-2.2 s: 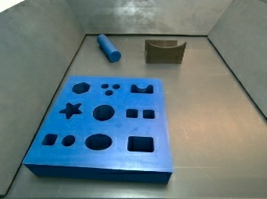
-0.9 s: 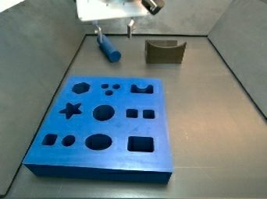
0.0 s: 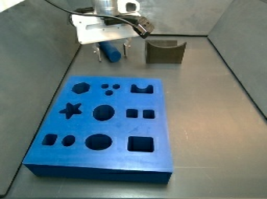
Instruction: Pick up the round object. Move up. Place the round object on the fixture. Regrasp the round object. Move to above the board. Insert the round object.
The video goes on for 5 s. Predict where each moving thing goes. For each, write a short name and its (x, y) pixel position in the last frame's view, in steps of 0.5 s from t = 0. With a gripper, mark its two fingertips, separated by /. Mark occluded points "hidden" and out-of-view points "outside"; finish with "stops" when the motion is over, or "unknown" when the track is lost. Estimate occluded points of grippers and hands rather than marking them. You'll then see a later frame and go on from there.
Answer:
blue cylinder: (108, 48) (109, 49) (108, 49) (107, 43) (106, 32) (105, 17) (104, 4) (114, 5) (126, 9) (140, 14) (161, 7)
gripper: (125, 56)/(103, 60) (119, 58)/(109, 60) (117, 58)/(107, 60) (116, 54)/(106, 56) (116, 41)/(105, 43) (116, 29)/(104, 30) (115, 10)/(102, 12) (120, 12)/(107, 13) (134, 20)/(122, 20) (149, 25)/(138, 26) (168, 20)/(156, 21)

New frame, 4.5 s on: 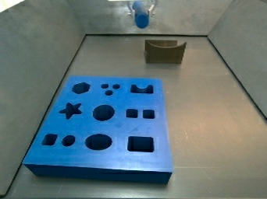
blue cylinder: (140, 14) (161, 7) (165, 7) (166, 8) (165, 12) (165, 19) (165, 35) (166, 41) stops
gripper: (149, 25)/(138, 26) (168, 20)/(156, 21) (178, 10)/(164, 10) (179, 9)/(165, 9) (179, 8)/(165, 8) (177, 20)/(163, 19) (174, 40)/(162, 40) (184, 36)/(156, 35) (189, 12)/(158, 12) outside outside

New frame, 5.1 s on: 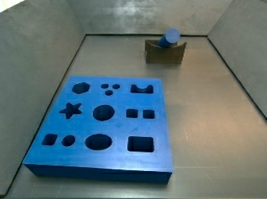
blue cylinder: (166, 40) (166, 40) (166, 40) (166, 40) (166, 40) (166, 40) (166, 40) (166, 40) (164, 35) (162, 27) (159, 20)
gripper: outside outside outside outside outside outside outside (185, 22)/(157, 21) (182, 39)/(155, 39) (172, 35)/(158, 36) (169, 15)/(154, 17)

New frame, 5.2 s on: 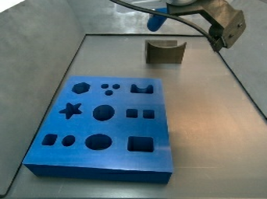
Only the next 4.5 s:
blue cylinder: (159, 16) (153, 6) (140, 3) (136, 7) (135, 8) (135, 8) (128, 17) (112, 38) (99, 62) (94, 79)
gripper: (169, 14)/(153, 16) outside outside outside outside outside outside (128, 10)/(101, 7) (108, 50)/(83, 49) (106, 61)/(82, 60)

